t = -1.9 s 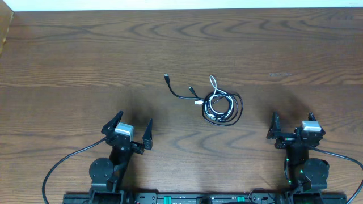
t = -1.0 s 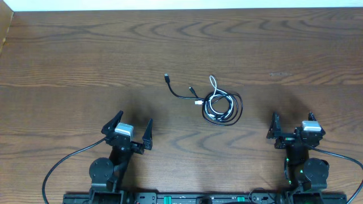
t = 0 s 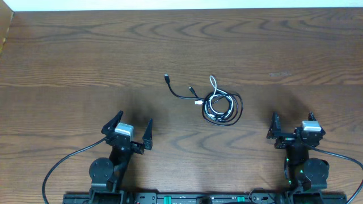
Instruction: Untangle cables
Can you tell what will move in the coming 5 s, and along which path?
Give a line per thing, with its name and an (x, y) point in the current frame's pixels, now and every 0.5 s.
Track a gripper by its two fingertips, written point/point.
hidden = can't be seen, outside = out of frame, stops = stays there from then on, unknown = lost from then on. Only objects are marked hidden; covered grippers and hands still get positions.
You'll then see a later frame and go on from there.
robot's left gripper: (123, 112)/(151, 120) (123, 112)/(151, 120) (123, 112)/(151, 120) (123, 112)/(151, 120) (123, 112)/(151, 120) (124, 113)/(151, 121) (124, 113)/(151, 119) (122, 113)/(150, 116) (130, 103)/(156, 107) (153, 92)/(177, 96) (186, 105)/(206, 109)
robot's right gripper: (275, 113)/(307, 114) (275, 113)/(307, 114) (275, 113)/(307, 114) (275, 113)/(307, 114) (275, 113)/(307, 114) (274, 113)/(306, 114) (273, 115)/(304, 116) (274, 110)/(306, 112) (269, 107)/(300, 108) (264, 105)/(294, 106) (264, 105)/(294, 105)

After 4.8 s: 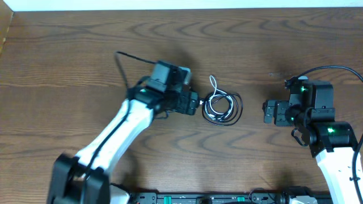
black cable: (216, 105) (216, 105) (216, 106) (220, 113) (223, 114) (222, 114) (221, 113) (220, 100) (217, 107) (215, 111) (215, 113)
white cable: (218, 104) (218, 104) (218, 104) (222, 113) (224, 114) (225, 113) (225, 111) (221, 99) (221, 100) (220, 102) (219, 103)
robot's left gripper: (178, 97)/(199, 103) (199, 108)/(216, 114) (202, 107)/(214, 110) (208, 117)/(209, 117) (210, 113)/(211, 113) (210, 114)/(211, 114) (205, 117)/(206, 117) (187, 110)/(188, 110) (187, 105)/(188, 105) (200, 108)/(201, 108) (201, 109)/(202, 109)
robot's right gripper: (264, 105)/(294, 105) (264, 106)/(293, 106) (264, 106)/(293, 107) (253, 102)/(280, 100) (240, 110)/(259, 109) (235, 116)/(240, 115) (242, 119)/(242, 119) (265, 102)/(265, 102) (277, 101)/(288, 106) (233, 111)/(246, 109) (225, 113)/(227, 112)

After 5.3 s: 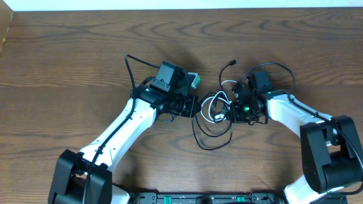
black cable: (215, 114) (215, 116) (215, 124) (216, 124) (221, 123) (229, 118) (229, 114) (227, 116) (224, 118) stops
white cable: (219, 104) (221, 102) (218, 109) (218, 109) (212, 106) (210, 104) (216, 103) (215, 103) (213, 104) (210, 101) (209, 99)
robot's left gripper: (200, 108)/(200, 108) (188, 105)/(206, 109) (189, 99)/(206, 103) (196, 111)/(208, 115) (184, 108)/(185, 108) (185, 107)/(186, 107) (211, 103)/(211, 103) (218, 109)/(218, 109) (207, 109)/(211, 111) (175, 109)/(186, 112) (177, 112)/(188, 113)
robot's right gripper: (228, 117)/(228, 117) (226, 112)/(226, 112) (224, 116)/(224, 116) (224, 115)/(224, 115) (254, 115)/(254, 115) (278, 110)/(292, 117) (226, 106)/(238, 102) (224, 97)/(228, 96) (225, 105)/(230, 104) (231, 113)/(237, 112) (231, 113)/(238, 112)

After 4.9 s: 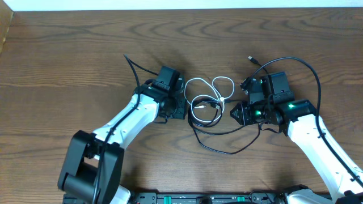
black cable: (222, 118) (223, 118) (223, 120) (222, 121) (220, 119) (218, 126) (219, 127) (222, 129) (225, 131) (221, 130) (221, 130)
white cable: (209, 99) (210, 98) (212, 98) (218, 96) (216, 96) (213, 96) (214, 95) (216, 95) (217, 95) (214, 95) (214, 95)
robot's left gripper: (175, 111)/(186, 112) (183, 116)/(194, 116) (192, 118)/(193, 118) (198, 100)/(198, 100) (206, 84)/(207, 84) (181, 99)/(194, 100) (185, 114)/(197, 115) (192, 117)/(200, 118) (195, 121)/(196, 121) (192, 105)/(193, 105) (189, 119)/(196, 120)
robot's right gripper: (231, 113)/(238, 112) (231, 114)/(238, 113) (232, 115)/(239, 114) (230, 115)/(241, 114) (223, 114)/(234, 112) stops

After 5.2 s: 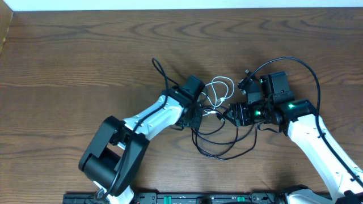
black cable: (221, 130) (222, 131) (218, 133) (220, 132) (222, 128) (223, 123) stops
white cable: (214, 95) (218, 96) (223, 100) (232, 111) (235, 117) (235, 120) (235, 122) (235, 122) (235, 122) (232, 121) (219, 93)
robot's left gripper: (189, 122)/(196, 123) (194, 124)/(195, 125) (202, 106)/(203, 106) (229, 103)/(230, 103) (192, 90)/(193, 91) (177, 105)/(186, 105) (178, 112)/(189, 112) (184, 116)/(195, 117) (184, 116)/(195, 117) (186, 111)/(199, 112) (193, 118)/(205, 120)
robot's right gripper: (224, 114)/(236, 112) (225, 115)/(236, 113) (224, 114)/(236, 112) (230, 104)/(233, 104) (257, 110)/(258, 110) (236, 84)/(250, 83) (234, 123)/(250, 123) (231, 130)/(245, 123) (228, 136)/(238, 128) (223, 115)/(223, 115) (218, 70)/(218, 70)

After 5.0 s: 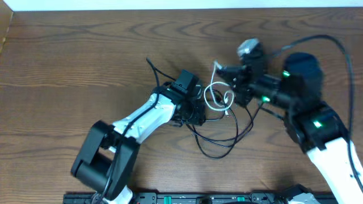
black cable: (222, 121) (222, 121) (214, 121) stops
white cable: (219, 93) (233, 117) (225, 117) (224, 117) (238, 82) (270, 43) (313, 57) (344, 89) (349, 95) (360, 111) (360, 111)
robot's left gripper: (193, 118)/(205, 120) (192, 121)/(204, 122) (180, 118)/(193, 118) (179, 118)/(192, 118) (179, 118)/(192, 119) (179, 118)/(192, 119) (178, 119)/(192, 119) (178, 119)/(192, 119) (178, 120)/(192, 120) (178, 119)/(192, 120) (161, 103)/(178, 102)
robot's right gripper: (218, 70)/(218, 70) (307, 41)/(310, 41) (258, 102)/(271, 102) (238, 113)/(245, 114) (231, 81)/(231, 81) (298, 3)/(298, 3) outside outside outside outside (291, 88)/(307, 96)

